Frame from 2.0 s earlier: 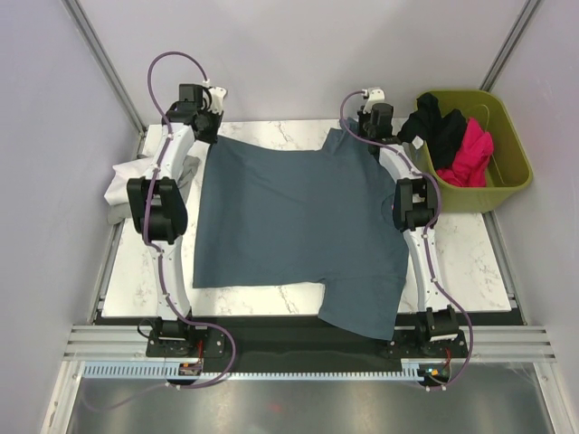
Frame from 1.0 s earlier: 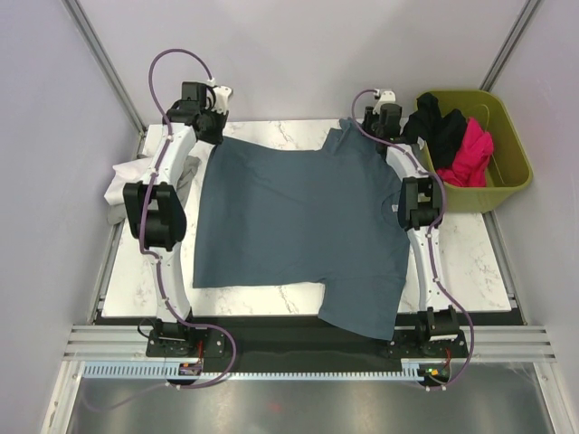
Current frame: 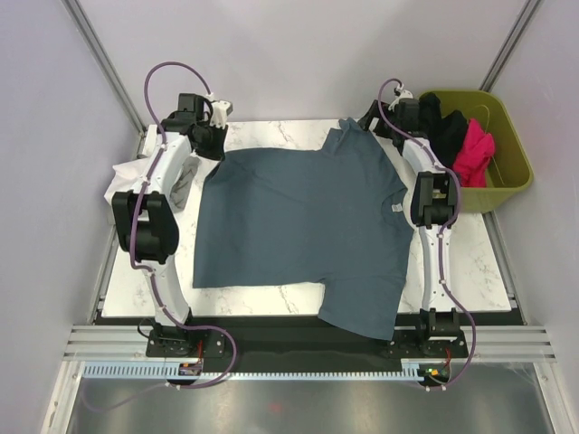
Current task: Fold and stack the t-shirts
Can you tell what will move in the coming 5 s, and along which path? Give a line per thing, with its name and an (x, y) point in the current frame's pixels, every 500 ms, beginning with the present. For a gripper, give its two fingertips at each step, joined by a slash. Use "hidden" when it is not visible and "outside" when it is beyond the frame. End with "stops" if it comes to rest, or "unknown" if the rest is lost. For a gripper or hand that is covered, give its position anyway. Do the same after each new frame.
blue-grey t-shirt: (308, 222) (309, 222) (309, 222) (308, 220) (310, 215) (314, 212) (320, 210) (321, 217) (321, 223) stops
robot's left gripper: (224, 158)/(224, 158) (234, 161)/(234, 161) (234, 163)/(234, 163) (210, 144)/(210, 144) (213, 141)/(213, 141) (207, 142)/(207, 142) (203, 144)/(203, 144) (211, 153)/(211, 153) (217, 182)/(217, 182) (213, 188)/(213, 188) (212, 198)/(212, 198)
robot's right gripper: (359, 124)/(378, 129) (358, 127)/(372, 132) (365, 130)/(366, 131) (371, 130)/(371, 130) (376, 125)/(376, 125) (400, 95)/(400, 95) (391, 123)/(391, 123) (394, 140)/(394, 140) (390, 174)/(390, 174) (390, 187)/(390, 187) (389, 198)/(397, 197)

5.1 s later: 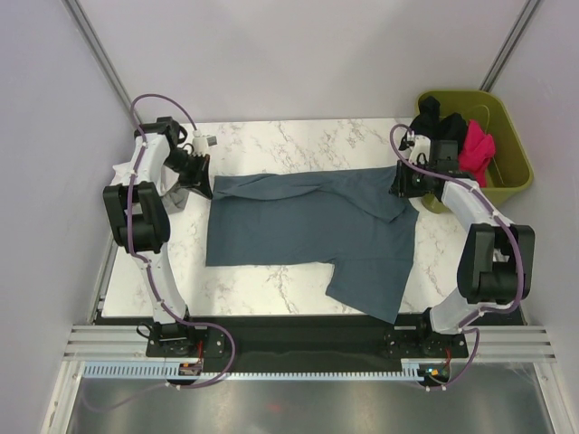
robot's right gripper: (390, 191)/(398, 190) (393, 198)/(400, 198) (396, 205)/(403, 206) (401, 206)/(407, 206) (401, 206)/(405, 206) (403, 206)/(404, 206) (404, 199)/(405, 199) (401, 197)/(406, 198) (401, 198)/(407, 198) (402, 201)/(406, 201) (404, 203)/(404, 203)

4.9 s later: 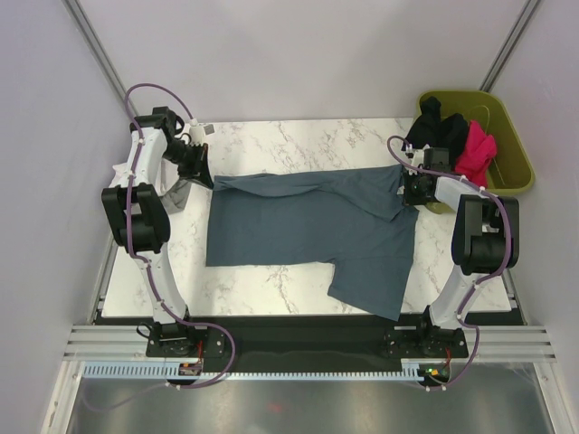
blue-grey t-shirt: (322, 225) (322, 225) (322, 225) (322, 225) (322, 224) (322, 224) (320, 222) (322, 215) (312, 206) (308, 195) (308, 192)
robot's left gripper: (213, 187)/(213, 187) (213, 185)/(213, 185) (214, 182)/(214, 182) (214, 181)/(214, 181) (214, 179)/(214, 179) (214, 179)/(214, 179) (207, 163)/(207, 163) (208, 154)/(208, 154) (203, 128)/(203, 128) (202, 118)/(202, 118) (204, 117)/(204, 117)
robot's right gripper: (404, 203)/(404, 203) (406, 183)/(406, 183) (396, 206)/(406, 206) (394, 205)/(404, 205) (400, 202)/(402, 202) (406, 193)/(406, 193) (402, 178)/(402, 178) (400, 122)/(400, 122) (377, 110)/(377, 110) (388, 72)/(388, 72) (385, 82)/(385, 82)

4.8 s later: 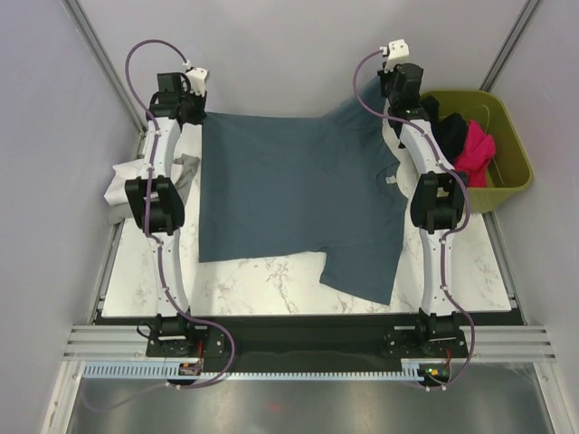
blue-grey t-shirt: (308, 190) (308, 197) (311, 204) (312, 210) stops
robot's left gripper: (204, 115)/(204, 115) (207, 138)/(207, 138) (203, 149)/(203, 149) (204, 165)/(204, 165) (206, 175)/(206, 175) (195, 181)/(204, 182) (211, 183)/(214, 183) (222, 207)/(226, 206) (222, 207)/(227, 207) (221, 209)/(226, 208) (215, 205)/(220, 204)
robot's right gripper: (387, 75)/(387, 75) (384, 105)/(384, 105) (383, 135)/(383, 135) (395, 140)/(395, 140) (397, 152)/(397, 152) (390, 163)/(397, 161) (361, 160)/(365, 158) (352, 159)/(355, 158) (352, 165)/(355, 164) (352, 166)/(352, 166) (349, 174)/(349, 174)

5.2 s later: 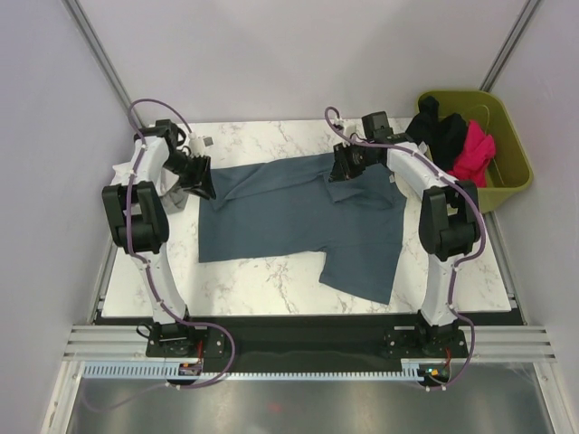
robot's left gripper: (211, 198)/(216, 197) (210, 204)/(216, 203) (212, 209)/(219, 209) (217, 207)/(222, 207) (208, 218)/(214, 218) (209, 203)/(215, 203) (216, 204)/(222, 205) (218, 207)/(221, 207) (214, 202)/(214, 202) (199, 187)/(199, 188) (202, 185)/(208, 187)
robot's right gripper: (330, 180)/(332, 179) (345, 156)/(348, 156) (351, 164)/(354, 163) stops

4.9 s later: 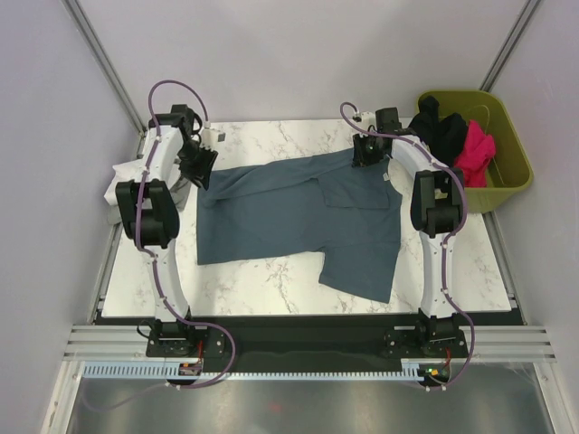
blue-grey t-shirt: (310, 213) (310, 213) (306, 207) (306, 195) stops
robot's left gripper: (202, 187)/(207, 189) (208, 190)/(212, 191) (200, 171)/(210, 175) (202, 150)/(216, 156) (210, 159)/(223, 161) (218, 190)/(229, 190) (199, 214)/(211, 221) (192, 213)/(205, 220) (189, 218)/(202, 224) (188, 220)/(202, 226) (189, 226)/(203, 227)
robot's right gripper: (352, 166)/(355, 165) (350, 167)/(353, 166) (353, 164)/(357, 162) (355, 155)/(359, 154) (354, 155)/(358, 154) (361, 170)/(366, 168) (363, 245)/(367, 238) (356, 283)/(357, 273) (362, 293)/(362, 283) (360, 287)/(360, 283) (361, 283)/(361, 283)

